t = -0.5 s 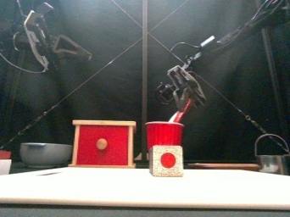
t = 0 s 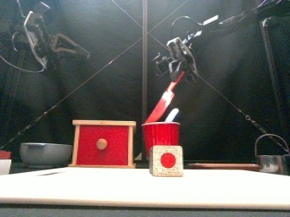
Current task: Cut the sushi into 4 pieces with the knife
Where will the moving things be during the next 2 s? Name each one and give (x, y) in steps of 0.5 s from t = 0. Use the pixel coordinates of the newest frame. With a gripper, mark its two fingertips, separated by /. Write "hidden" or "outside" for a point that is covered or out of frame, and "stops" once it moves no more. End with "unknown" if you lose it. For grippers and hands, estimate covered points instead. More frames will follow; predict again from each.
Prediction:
red plastic knife: (164, 101) (160, 58) (150, 53) (136, 78) (137, 74)
robot's left gripper: (80, 50)/(79, 43) (77, 42)/(74, 31) (84, 46)/(77, 24) (102, 71)/(97, 53) (106, 77)/(105, 66)
robot's right gripper: (175, 66)/(175, 67) (184, 33)/(184, 35) (186, 50)/(185, 51) (175, 62)/(175, 63) (177, 58)/(177, 59)

